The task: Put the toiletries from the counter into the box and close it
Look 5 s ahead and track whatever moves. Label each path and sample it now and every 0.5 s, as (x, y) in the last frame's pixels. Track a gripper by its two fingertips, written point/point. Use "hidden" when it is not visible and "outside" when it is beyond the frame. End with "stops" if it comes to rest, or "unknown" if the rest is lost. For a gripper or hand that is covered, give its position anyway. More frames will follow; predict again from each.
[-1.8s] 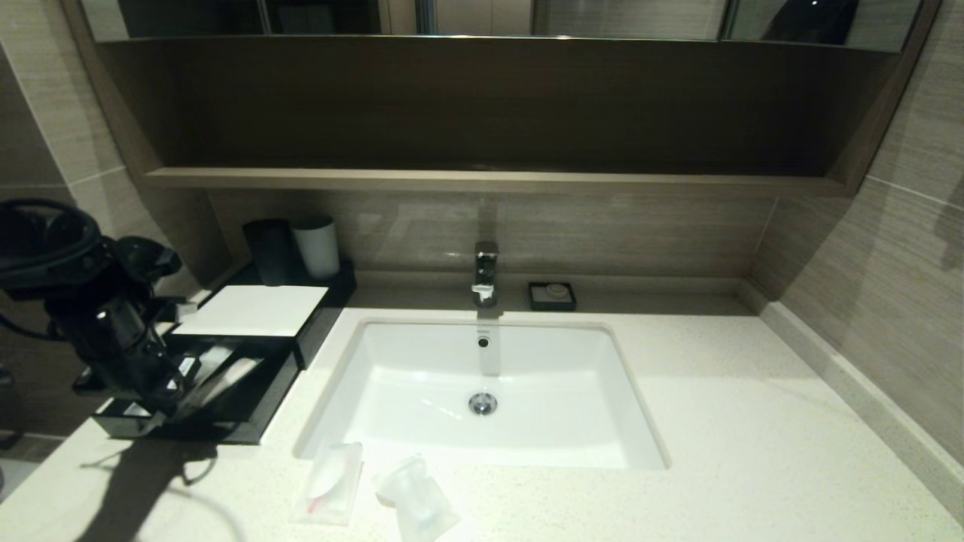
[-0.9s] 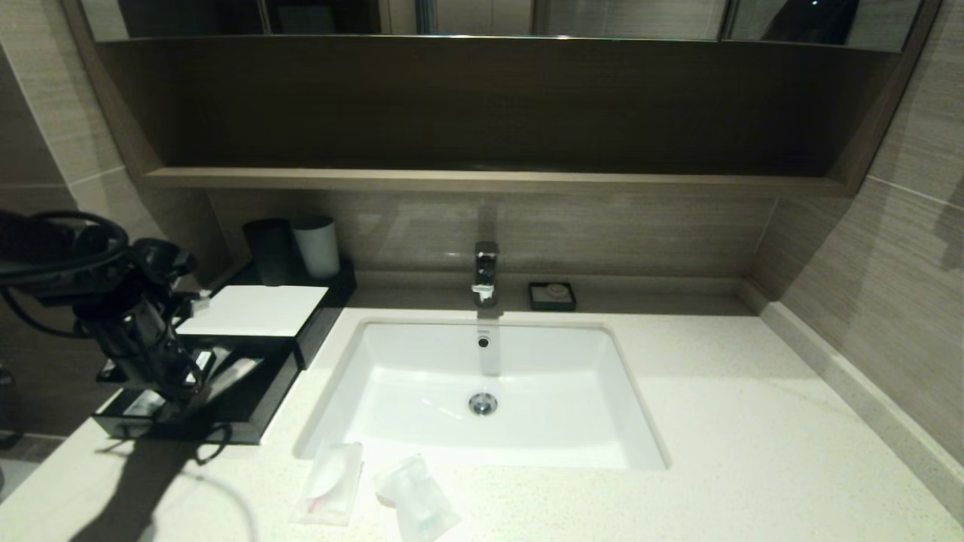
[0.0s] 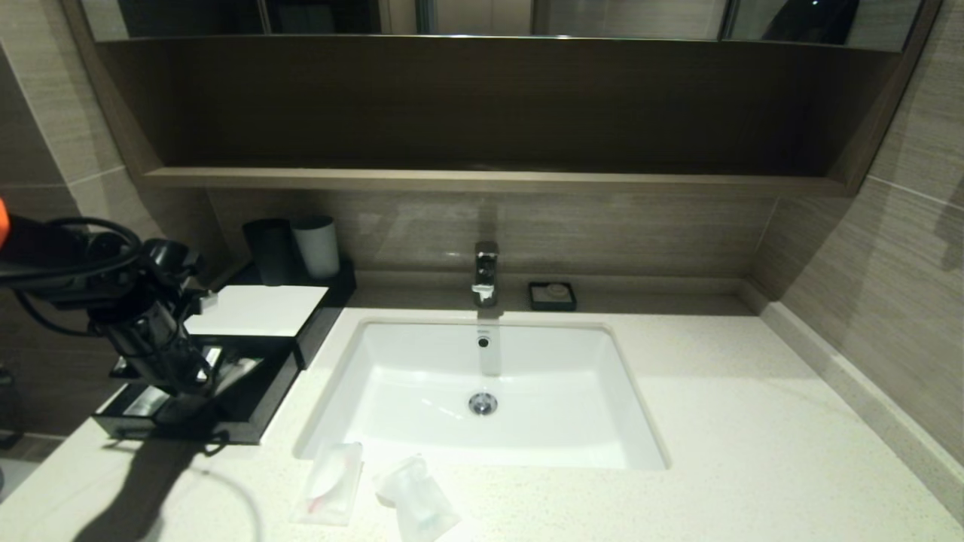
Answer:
robot's left gripper: (177, 392)/(207, 394) (158, 373)/(219, 378) (142, 327)/(201, 333) (232, 369)/(234, 369) (264, 436)/(266, 436) (295, 462)/(297, 462) (310, 471)/(318, 472) (295, 468)/(348, 476) (292, 470)/(360, 480) (292, 470)/(365, 483) (292, 471)/(366, 488)

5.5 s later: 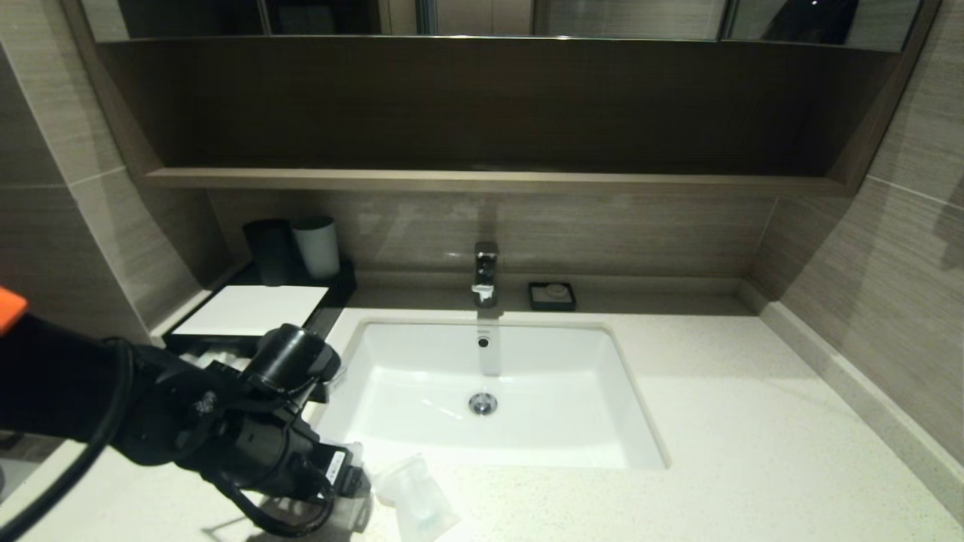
clear packet of cotton pads: (330, 483) (330, 483) (326, 477) (320, 469) (287, 430) (253, 392) (223, 358) (214, 358) (216, 362) (221, 366) (226, 370)
robot's left gripper: (291, 472)/(365, 491) (290, 473)/(364, 493) (308, 479)/(343, 489) (320, 476)/(322, 477) (288, 421)/(290, 422) (245, 369)/(247, 369) (226, 363)/(229, 363) (211, 364)/(213, 363) (214, 369)/(216, 369) (218, 373)/(220, 373) (222, 376)/(224, 376)

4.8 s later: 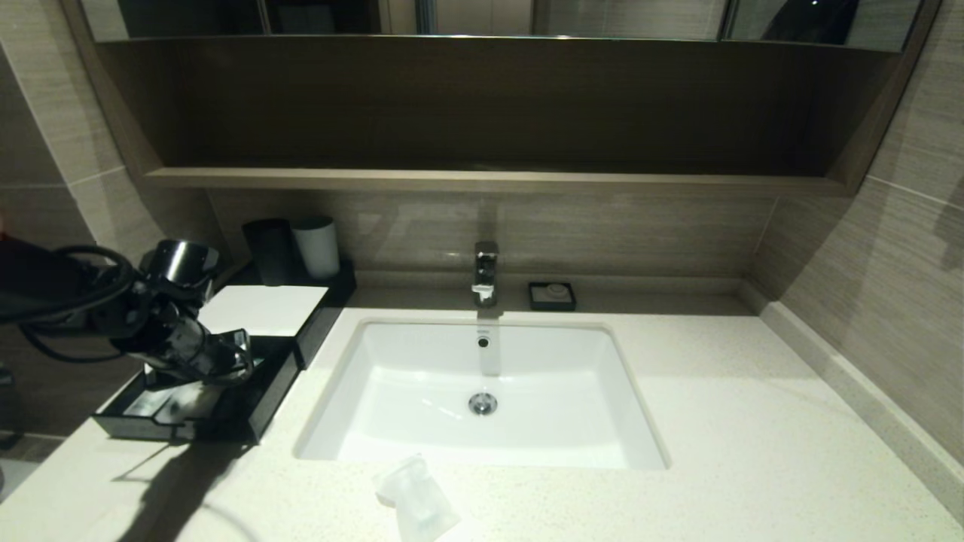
robot's left gripper: (221, 375)/(223, 374) (224, 380)/(226, 380) (228, 380)/(230, 379) (232, 378)/(234, 378) (234, 374)/(235, 374) (234, 375)/(236, 375) (235, 374)/(237, 373) (235, 372)/(237, 371) (235, 368)/(237, 368) (213, 369)/(255, 359) (194, 367)/(258, 353)

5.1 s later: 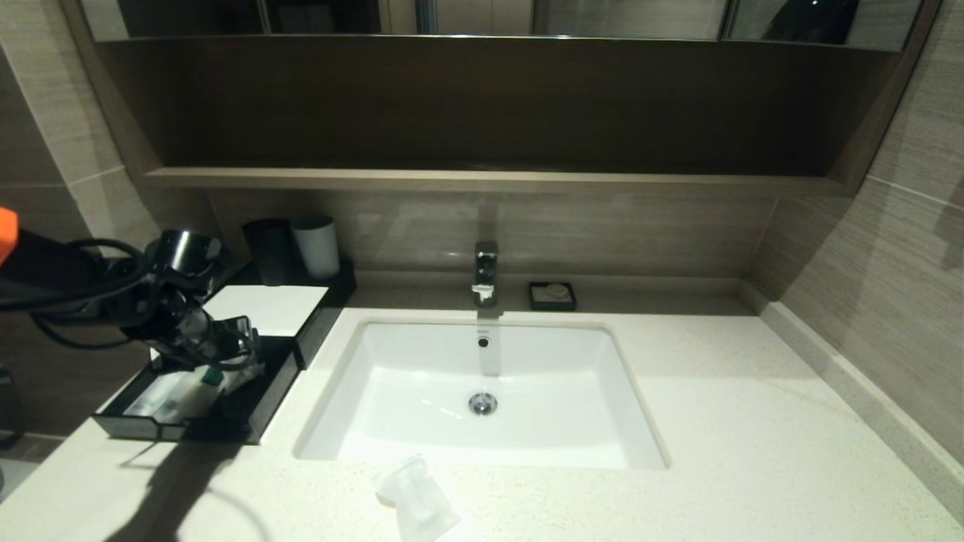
robot's left gripper: (190, 366)/(256, 352) (162, 347)/(242, 330) (192, 336)/(240, 329) (279, 362)/(281, 362) (327, 406)/(329, 407) (351, 437)/(352, 437) (341, 454)/(379, 458) (338, 448)/(395, 454) (329, 445)/(398, 458) (351, 446)/(430, 468) (363, 466)/(443, 487)

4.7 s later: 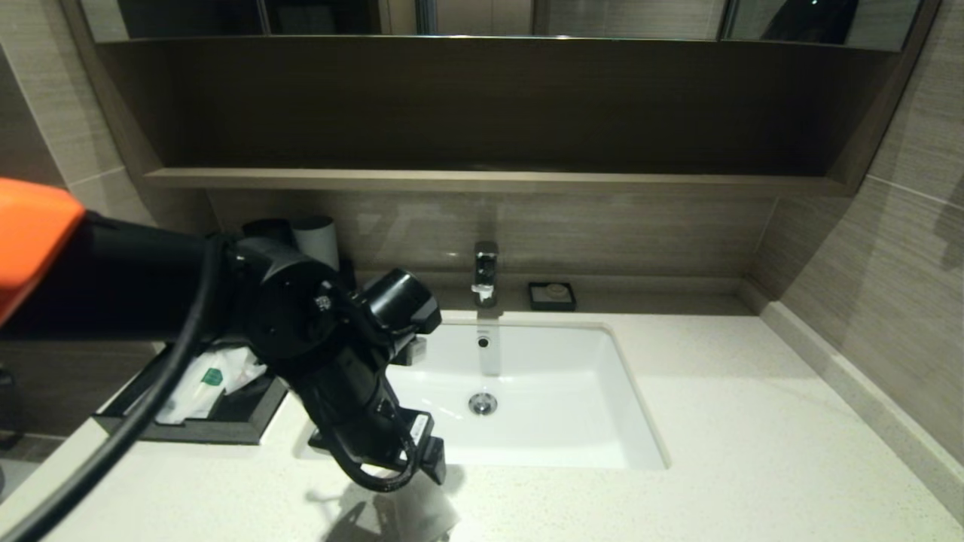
frosted shower cap packet: (417, 500) (417, 500) (417, 500) (417, 500) (417, 500) (417, 500) (414, 498) (409, 490) (390, 451) (335, 400) (255, 364)
robot's left gripper: (358, 456)/(439, 478) (363, 470)/(444, 491) (364, 476)/(445, 495) (365, 479)/(445, 498) (365, 478)/(446, 493) (362, 474)/(442, 486) (383, 479)/(419, 484) (398, 476)/(400, 476) (393, 444)/(395, 444) (315, 378)/(317, 378) (218, 346)/(220, 345)

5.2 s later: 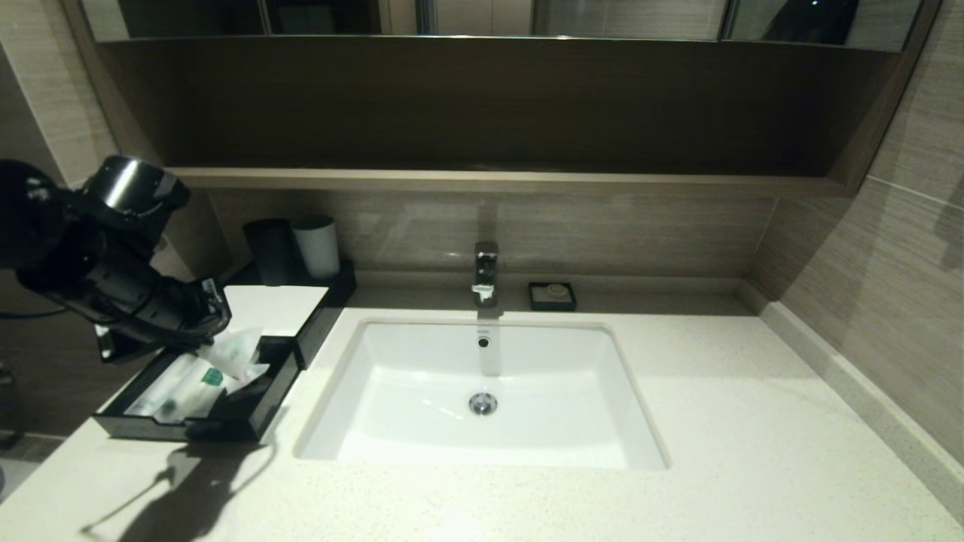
frosted shower cap packet: (223, 349) (223, 356) (222, 359) (220, 366) (220, 372) (220, 379) (220, 385) (219, 388) (212, 392) stops
robot's left gripper: (204, 343)/(206, 342) (204, 350)/(206, 349) (201, 353)/(203, 352) (196, 362)/(198, 361) (199, 373)/(201, 373) (198, 380)/(200, 380) (198, 388)/(200, 387) (199, 393)/(201, 392) (174, 399)/(221, 378) (167, 407)/(237, 377) (171, 407)/(249, 374)

